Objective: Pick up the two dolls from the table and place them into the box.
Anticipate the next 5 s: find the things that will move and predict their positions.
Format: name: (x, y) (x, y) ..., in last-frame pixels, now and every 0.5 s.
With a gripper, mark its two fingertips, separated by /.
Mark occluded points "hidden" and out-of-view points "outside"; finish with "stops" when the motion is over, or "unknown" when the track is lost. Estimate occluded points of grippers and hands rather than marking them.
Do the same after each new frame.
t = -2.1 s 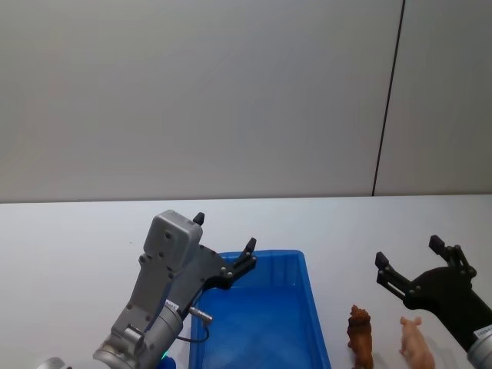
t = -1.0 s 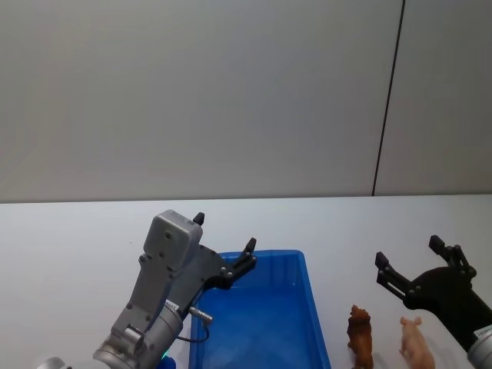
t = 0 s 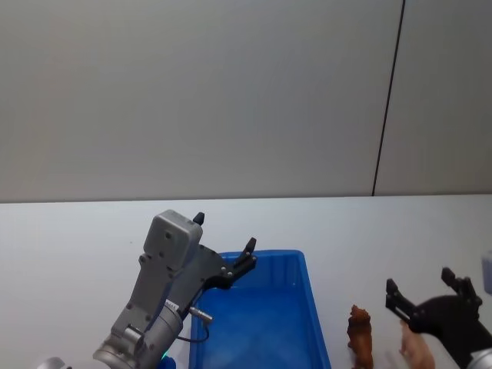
pink toy pig: (416, 344) (416, 344) (416, 344) (416, 344) (413, 335) (391, 302) (344, 283) (287, 302) (234, 357) stops
robot's right gripper: (389, 285)/(441, 273) (394, 318)/(446, 307) (393, 344)/(441, 333) (398, 355)/(426, 348) (401, 346)/(420, 341) (382, 309)/(401, 303) (334, 293)/(352, 285) (272, 296)/(292, 284) (248, 301)/(285, 278) (277, 288)/(320, 267) (321, 285)/(368, 266)

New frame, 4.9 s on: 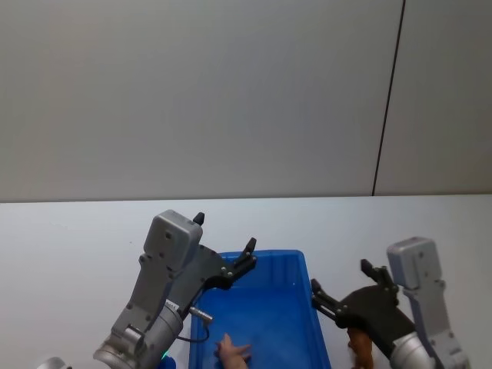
brown toy lion: (360, 338) (360, 338) (360, 338) (360, 338) (360, 338) (358, 333) (352, 312) (328, 287) (274, 330) (261, 344) (261, 344)
robot's right gripper: (312, 284)/(359, 265) (337, 298)/(387, 281) (339, 318)/(388, 305) (335, 334)/(384, 323) (337, 346)/(375, 338) (347, 350)/(364, 347) (347, 327)/(364, 323) (322, 299)/(338, 293) (279, 300)/(302, 290) (275, 300)/(318, 282) (317, 287)/(366, 273)

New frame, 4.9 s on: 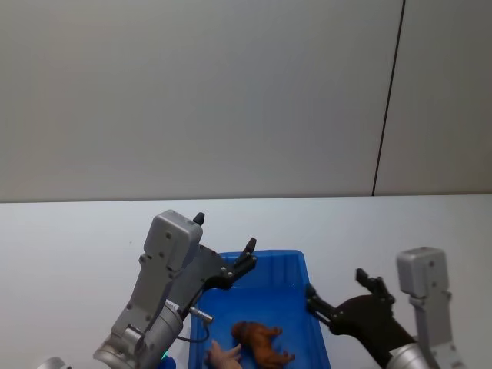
blue toy duck: (160, 363) (160, 363) (160, 363) (160, 363) (160, 363) (160, 363) (159, 363) (157, 362) (154, 361) (153, 349) (165, 313)
robot's left gripper: (200, 216)/(249, 241) (198, 217)/(247, 241) (171, 226)/(221, 247) (138, 253)/(189, 270) (125, 283)/(174, 300) (120, 309)/(167, 327) (118, 329)/(164, 346) (127, 339)/(166, 355) (140, 346)/(157, 353) (144, 340)/(155, 345) (153, 297)/(162, 300)
robot's right gripper: (307, 289)/(355, 274) (342, 285)/(393, 273) (353, 285)/(405, 273) (356, 284)/(408, 273) stops

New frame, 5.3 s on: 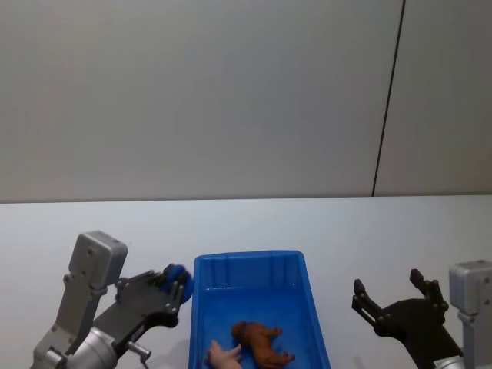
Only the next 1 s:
blue toy duck: (177, 284) (214, 285) (234, 295)
robot's left gripper: (171, 270)/(178, 274) (210, 242)/(232, 256) (237, 231)/(276, 260)

